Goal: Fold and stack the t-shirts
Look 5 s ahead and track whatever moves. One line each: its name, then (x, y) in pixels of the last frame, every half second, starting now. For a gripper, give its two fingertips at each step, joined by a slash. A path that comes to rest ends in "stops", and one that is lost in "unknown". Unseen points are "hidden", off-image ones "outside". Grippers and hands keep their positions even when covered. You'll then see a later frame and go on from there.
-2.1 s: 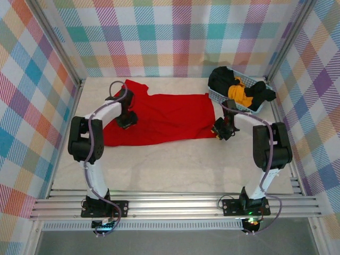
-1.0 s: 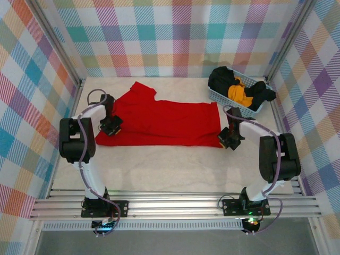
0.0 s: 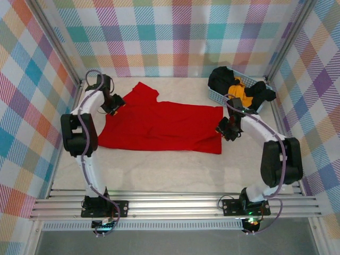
red t-shirt: (160, 124) (160, 124) (160, 124) (160, 124) (160, 125) (162, 128) (164, 132) stops
robot's left gripper: (117, 112)/(123, 106) (127, 115)/(134, 110) (130, 115)/(131, 114) (129, 113)/(129, 113) (124, 111)/(124, 111) (105, 116)/(105, 116) (102, 138)/(102, 138) (101, 149)/(101, 149) (98, 152)/(98, 152) (98, 150)/(98, 150) (97, 148)/(97, 148)
robot's right gripper: (218, 132)/(223, 136) (214, 131)/(218, 136) (214, 132)/(217, 137) (217, 132)/(217, 132) (221, 136)/(221, 136) (221, 157)/(221, 157) (221, 176)/(222, 177) (221, 173)/(224, 178) (219, 174)/(221, 180) (221, 178)/(221, 178) (226, 167)/(226, 167)

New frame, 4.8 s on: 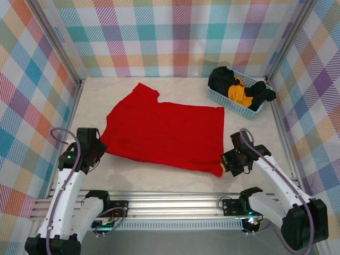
robot's left gripper: (98, 150)/(98, 149) (96, 148)/(96, 148) (96, 148)/(96, 148) (95, 148)/(96, 148) (96, 148)/(96, 148) (96, 147)/(96, 147) (96, 147)/(96, 146) (105, 127)/(105, 127) (114, 103)/(115, 103) (121, 101)/(121, 101) (128, 99)/(128, 99)
robot's right gripper: (223, 166)/(223, 166) (227, 175)/(227, 175) (220, 176)/(225, 183) (216, 181)/(221, 187) (218, 183)/(221, 191) (216, 179)/(217, 186) (218, 178)/(219, 179) (223, 155)/(223, 155) (223, 141)/(223, 141) (221, 139)/(221, 139) (218, 135)/(223, 140)

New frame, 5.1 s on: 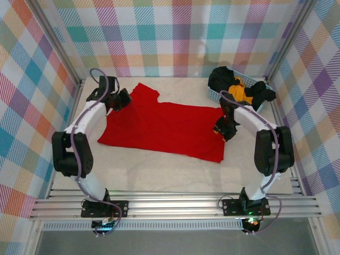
robot's left gripper: (129, 100)/(130, 100) (119, 134)/(119, 134) (106, 141)/(114, 136) (130, 125)/(136, 122) (133, 126)/(140, 124) (137, 126)/(140, 125) (137, 125)/(137, 125) (151, 105)/(151, 105) (143, 110)/(154, 113) (121, 113)/(128, 110) (131, 121)/(137, 119)
robot's right gripper: (218, 133)/(223, 138) (215, 130)/(221, 135) (212, 131)/(218, 136) (202, 129)/(209, 133) (201, 130)/(208, 134) (201, 130)/(208, 134) (201, 130)/(208, 134) (202, 130)/(208, 134) (202, 130)/(208, 135) (202, 140)/(207, 144) (198, 136)/(204, 140)

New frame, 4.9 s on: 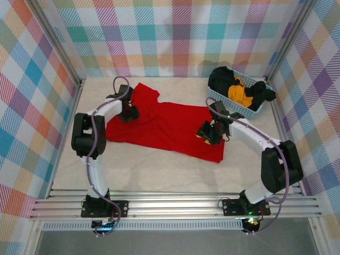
robot's left gripper: (131, 119)/(136, 117) (132, 126)/(137, 124) (136, 114)/(141, 112) (140, 125)/(145, 123) (134, 123)/(142, 121) (133, 115)/(140, 114) (132, 112)/(139, 110) (140, 107)/(146, 106) (142, 108)/(148, 108) (144, 109)/(146, 109) (142, 104)/(142, 104)
robot's right gripper: (198, 136)/(204, 140) (198, 136)/(203, 140) (198, 136)/(204, 140) (198, 136)/(204, 140) (198, 138)/(204, 142) (194, 132)/(200, 136) (189, 131)/(195, 135) (187, 127)/(194, 131) (189, 128)/(196, 132) stops

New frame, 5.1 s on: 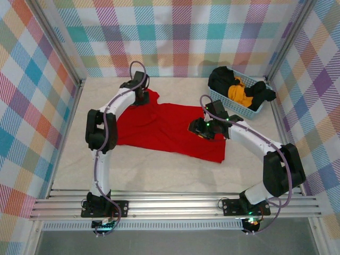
red t-shirt: (162, 126) (162, 126) (162, 126) (159, 127) (153, 130) stops
robot's left gripper: (141, 102)/(141, 102) (138, 94)/(138, 94) (130, 105)/(138, 104) (110, 139)/(115, 134) (96, 150)/(99, 144) (99, 106)/(106, 99) (117, 96)/(126, 91) (120, 93)/(127, 89) (123, 95)/(123, 95) (125, 95)/(125, 95) (124, 88)/(124, 88)
robot's right gripper: (190, 130)/(196, 133) (190, 130)/(197, 133) (200, 123)/(207, 127) (200, 132)/(206, 135) (196, 130)/(203, 133) (194, 105)/(202, 109) (198, 102)/(206, 106) (198, 110)/(205, 114) (200, 107)/(208, 112) (202, 101)/(208, 105) (208, 105)/(208, 105)

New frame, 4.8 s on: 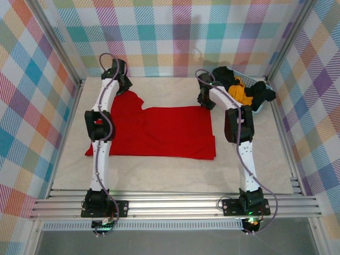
red t-shirt: (151, 130) (151, 130) (151, 130) (151, 138) stops
robot's left gripper: (124, 89)/(124, 89) (122, 94)/(122, 94) (110, 97)/(110, 97) (101, 124)/(101, 124) (99, 135)/(99, 135) (100, 140)/(100, 140) (102, 136)/(109, 131) (115, 135)/(121, 131) (118, 142)/(122, 136) (116, 141)/(119, 134) (114, 143)/(118, 137)
robot's right gripper: (204, 103)/(209, 106) (210, 107)/(210, 107) (209, 105)/(209, 105) (210, 124)/(211, 124) (210, 126)/(211, 126) (211, 129)/(211, 129) (210, 128)/(216, 131) (206, 126)/(211, 129) (203, 129)/(209, 131) (210, 136)/(212, 137) (205, 125)/(209, 126)

